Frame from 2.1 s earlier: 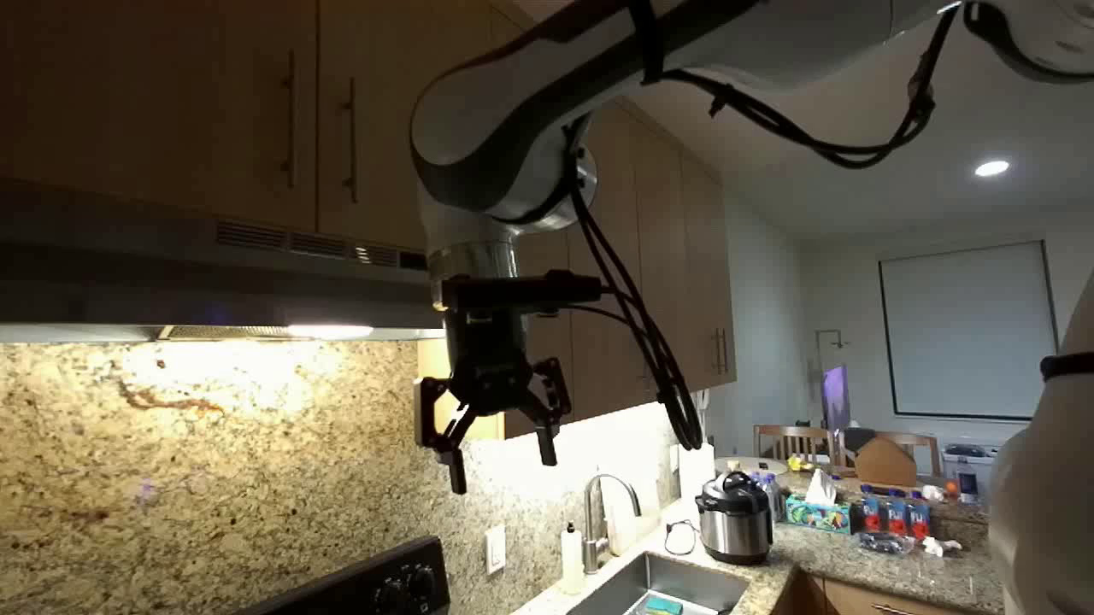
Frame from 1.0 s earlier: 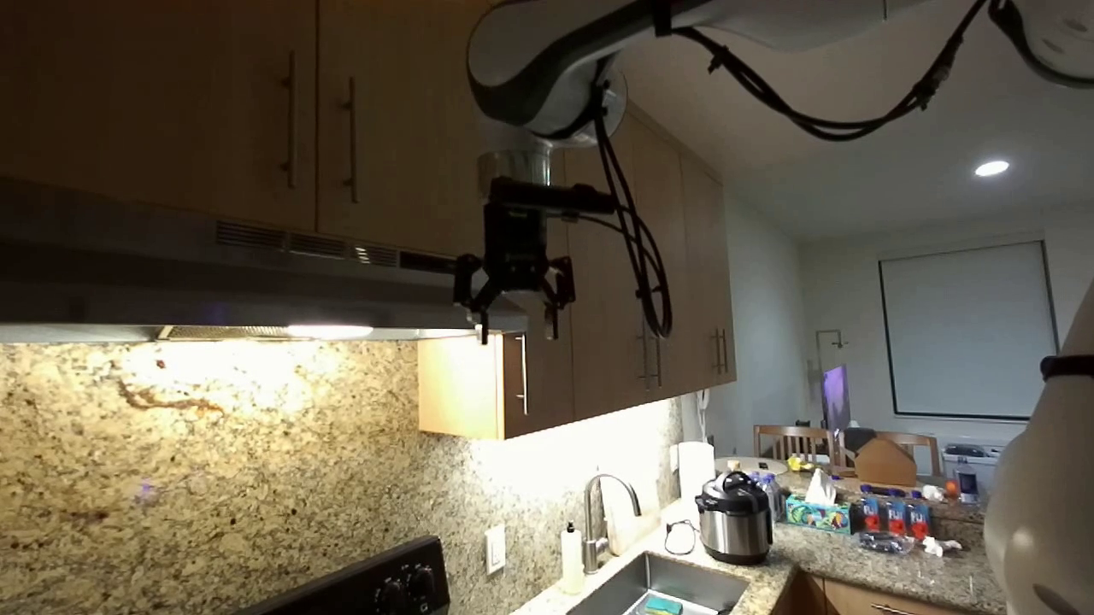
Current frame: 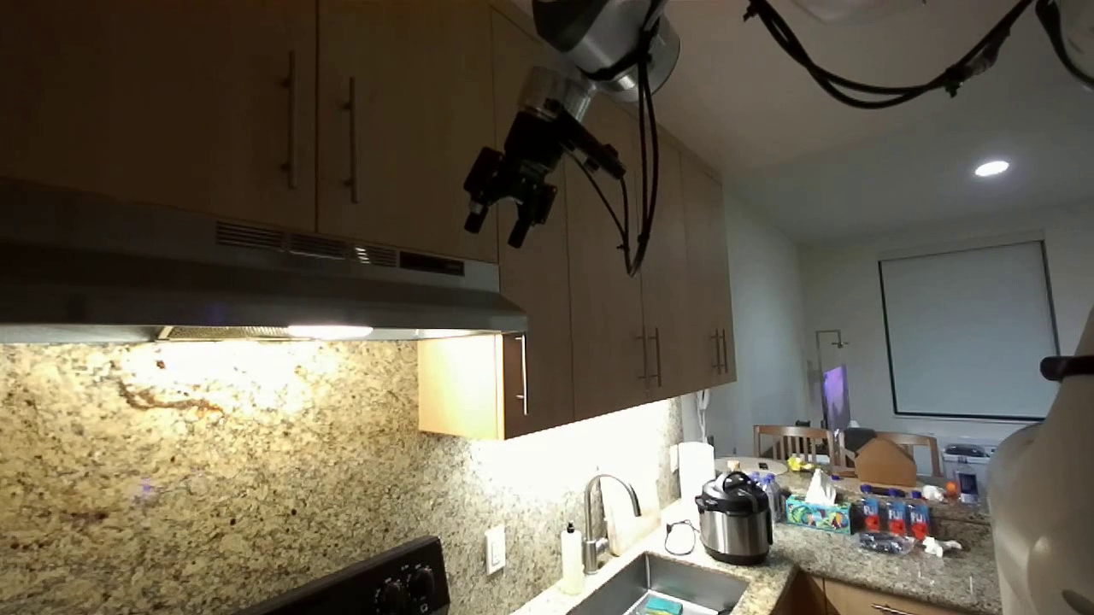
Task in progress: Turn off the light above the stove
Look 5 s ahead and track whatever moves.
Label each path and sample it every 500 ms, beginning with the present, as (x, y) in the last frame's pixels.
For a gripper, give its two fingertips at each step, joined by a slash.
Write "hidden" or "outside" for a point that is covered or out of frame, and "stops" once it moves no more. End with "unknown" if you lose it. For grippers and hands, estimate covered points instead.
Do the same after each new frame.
gripper: (513, 246)/(472, 233) (474, 233)/(430, 216) (481, 251)/(435, 234) (478, 260)/(433, 241) (463, 264)/(420, 237) (454, 259)/(412, 230) (447, 252)/(405, 221) (443, 257)/(404, 227) (441, 263)/(403, 234) (452, 268)/(414, 240) (481, 284)/(444, 259)

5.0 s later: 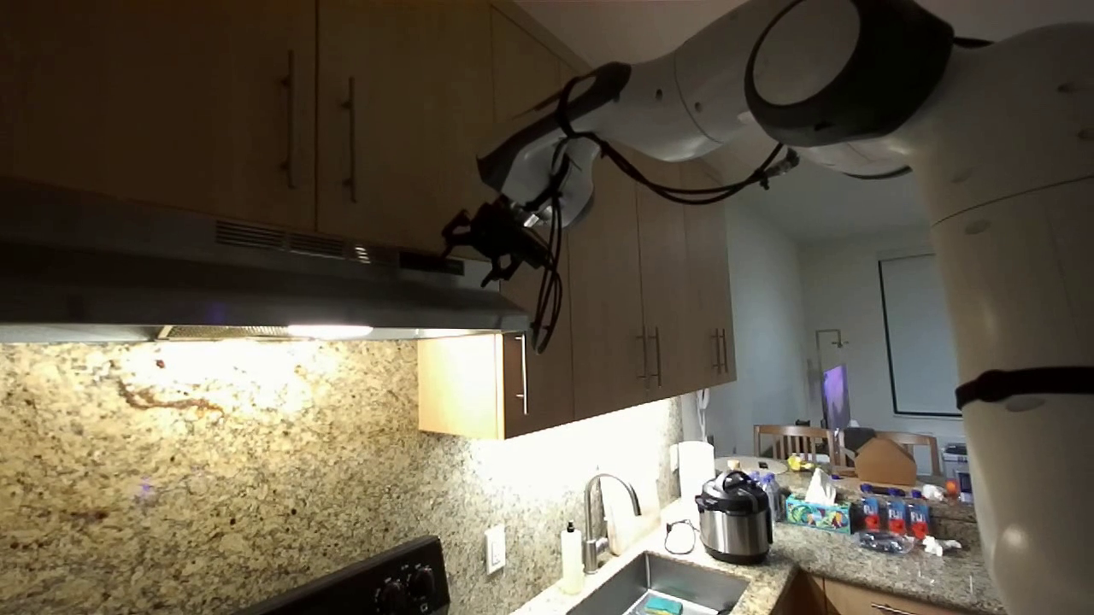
gripper: (481, 284)/(444, 259) (484, 293)/(445, 269) (476, 293)/(437, 271) (475, 288)/(436, 266) (476, 288)/(437, 265) (476, 289)/(437, 266) (478, 289)/(439, 266) (496, 288)/(459, 267) (496, 288)/(459, 267) (494, 275)/(452, 255) (496, 265)/(447, 247)

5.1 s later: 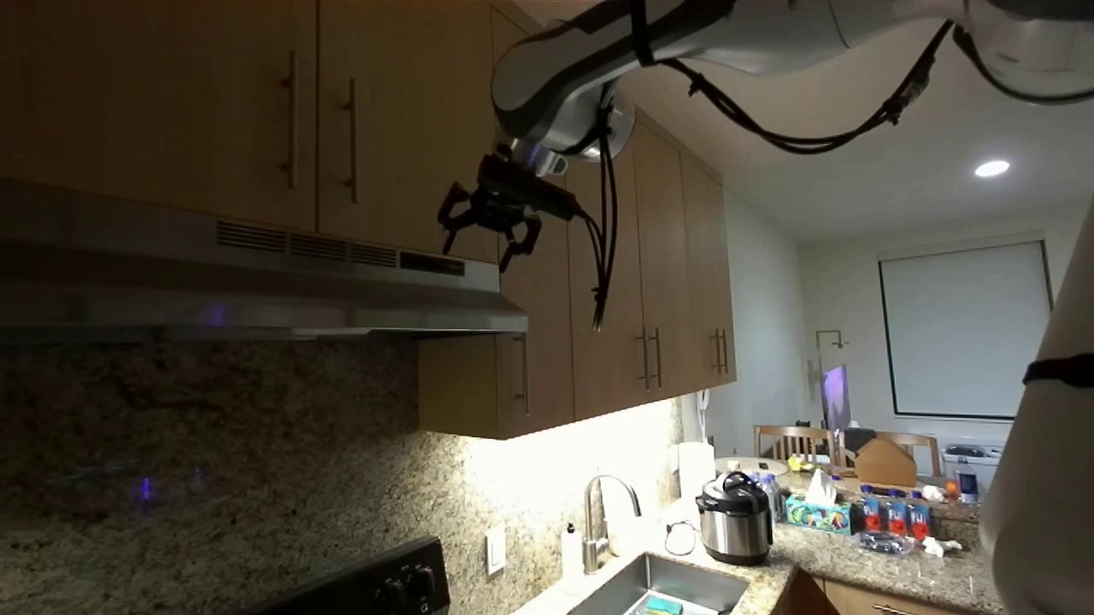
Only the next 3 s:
gripper: (499, 269)/(448, 251) (540, 294)/(480, 284) (545, 301)/(486, 292) (584, 339)/(529, 339) (601, 383)/(549, 388) (576, 427)/(522, 435) (564, 443)/(507, 451)

